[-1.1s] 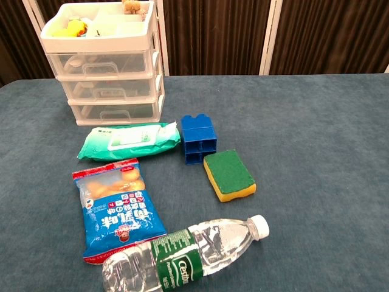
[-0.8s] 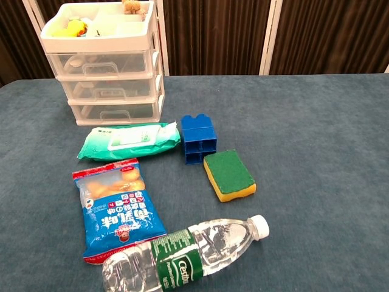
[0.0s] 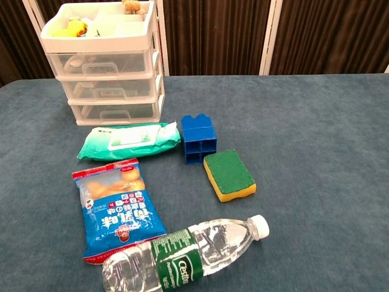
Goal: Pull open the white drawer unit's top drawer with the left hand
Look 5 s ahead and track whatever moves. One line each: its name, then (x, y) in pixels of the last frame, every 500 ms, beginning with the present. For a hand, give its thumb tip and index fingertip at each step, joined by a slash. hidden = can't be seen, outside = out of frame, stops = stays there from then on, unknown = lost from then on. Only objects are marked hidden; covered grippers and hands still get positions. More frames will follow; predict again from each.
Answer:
translucent top drawer: (103, 57) (103, 57) (103, 57) (103, 57) (104, 57) (104, 58) (101, 63) (100, 64) (100, 64) (100, 64) (101, 67)
left robot hand: outside outside (69, 81)/(85, 71) (91, 82)/(105, 75) (104, 80)/(118, 75) (107, 82)/(122, 78) (101, 87)/(121, 84) (82, 77)/(108, 72) (61, 57)/(89, 53) (57, 56)/(81, 56) (61, 67)/(85, 73)

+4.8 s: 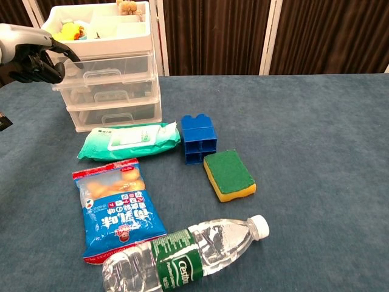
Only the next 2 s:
translucent top drawer: (100, 64) (102, 71) (105, 78) (106, 82) (105, 84)
left robot hand: (60, 64)/(82, 68) (63, 70)/(88, 79) (66, 75)/(94, 87) (66, 75)/(97, 85) (63, 72)/(95, 80)

